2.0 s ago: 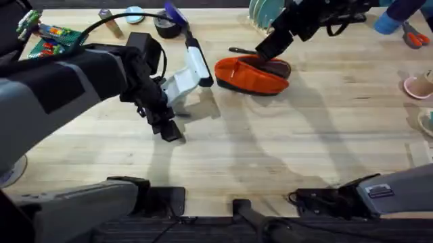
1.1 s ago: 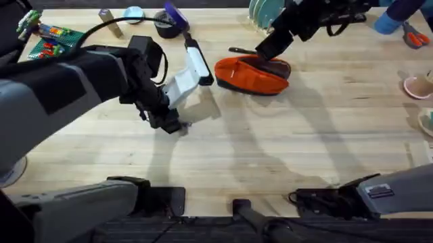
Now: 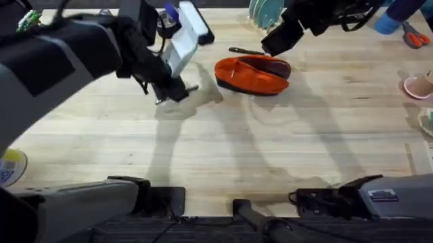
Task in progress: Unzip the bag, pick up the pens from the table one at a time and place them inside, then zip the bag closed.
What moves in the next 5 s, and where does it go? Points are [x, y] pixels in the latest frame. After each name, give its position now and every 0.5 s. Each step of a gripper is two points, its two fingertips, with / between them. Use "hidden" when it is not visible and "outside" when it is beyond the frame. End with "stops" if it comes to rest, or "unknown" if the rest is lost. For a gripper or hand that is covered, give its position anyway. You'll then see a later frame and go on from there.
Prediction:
grey pen: [177, 95] [208, 64] [238, 49] [268, 46] [283, 53] [275, 64] [263, 69] [260, 72] hidden hidden hidden
robot's left gripper: [185, 91]/[185, 91] [207, 55]/[207, 55] [253, 40]/[253, 40] [282, 33]/[282, 33] [293, 51]/[293, 51] [283, 62]/[283, 62] [263, 66]/[263, 66] [259, 57]/[264, 73] [258, 49]/[266, 78] [236, 21]/[249, 56] [219, 8]/[236, 44]
robot's right gripper: [265, 45]/[289, 20] [271, 41]/[297, 14] [311, 19]/outside [353, 0]/outside [353, 1]/outside [353, 1]/outside [353, 0]/outside [353, 0]/outside [353, 0]/outside [353, 0]/outside outside

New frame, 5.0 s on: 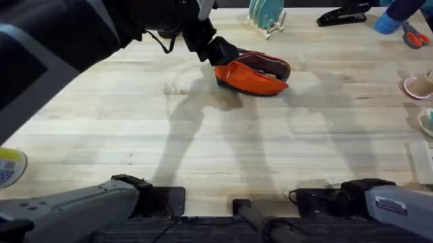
robot's right gripper: outside outside outside outside [256, 5]/outside [253, 16]/[281, 11] [247, 20]/[275, 14] [243, 27]/[269, 22] [239, 38]/[263, 33] [237, 51]/[260, 45] [239, 53]/[262, 46]

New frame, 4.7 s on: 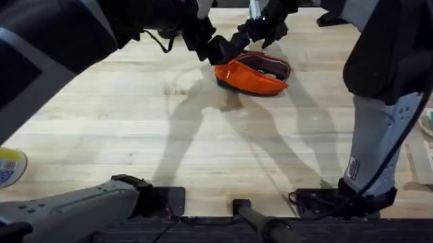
black pen: [248, 52] [248, 52] [249, 52] [250, 51] [252, 49] [252, 40] [252, 28] [253, 18] hidden hidden [296, 66]
robot's right gripper: [239, 52]/[262, 46] [239, 55]/[262, 48] [240, 57]/[262, 50] [246, 55]/[256, 52] [254, 52]/[254, 52] [254, 40]/[254, 40] [253, 36]/[254, 36] [253, 18]/[253, 18] outside outside [292, 2]/[292, 2]

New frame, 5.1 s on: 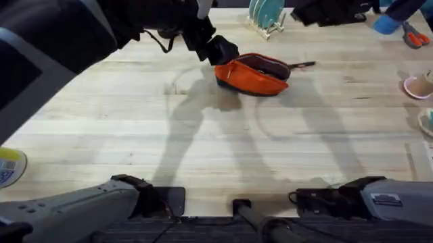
robot's right gripper: [292, 11]/[292, 11] [290, 17]/[290, 16] [316, 4]/outside [333, 5]/[378, 15] outside/[363, 20] [322, 13]/[354, 38] [322, 8]/[353, 31] [328, 11]/[357, 34] [311, 30]/[336, 48] [299, 47]/[324, 61] [288, 59]/[310, 73]

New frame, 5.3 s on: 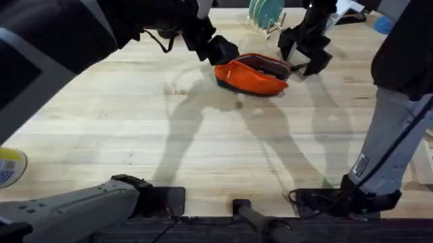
black pen: [301, 65] [302, 67] [302, 69] [305, 64] [310, 54] [305, 49] [284, 49] [271, 49] [265, 49] [262, 50] [261, 56]
robot's right gripper: [288, 60]/[306, 74] [295, 68]/[296, 68] [296, 69]/[296, 69] [300, 70]/[300, 70] [313, 57]/[313, 57] [314, 48]/[314, 48] [284, 48]/[285, 48] [278, 57]/[278, 57] [276, 57]/[276, 57] [280, 55]/[280, 55] [276, 63]/[276, 63]

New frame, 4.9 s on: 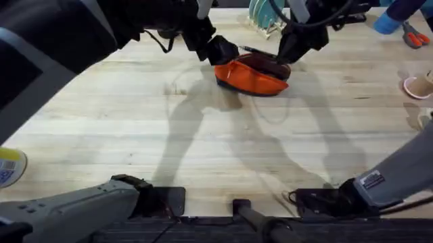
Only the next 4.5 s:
black pen: [261, 53] [261, 68] [261, 65] [261, 70] [262, 73] [264, 75] stops
robot's left gripper: [219, 6]/[236, 43] [219, 6]/[236, 43] [219, 6]/[236, 43] [219, 6]/[236, 43] [219, 6]/[236, 43] [219, 6]/[236, 43] [219, 2]/[237, 40] [194, 13]/[214, 53] [171, 35]/[187, 74] [162, 41]/[176, 81]
robot's right gripper: [277, 59]/[277, 59] [274, 72]/[274, 72] [272, 70]/[272, 70] [272, 76]/[273, 64] [272, 83]/[274, 60] [273, 79]/[278, 54] [277, 70]/[287, 43] [277, 69]/[289, 42] [283, 53]/[302, 24] [276, 49]/[301, 28]

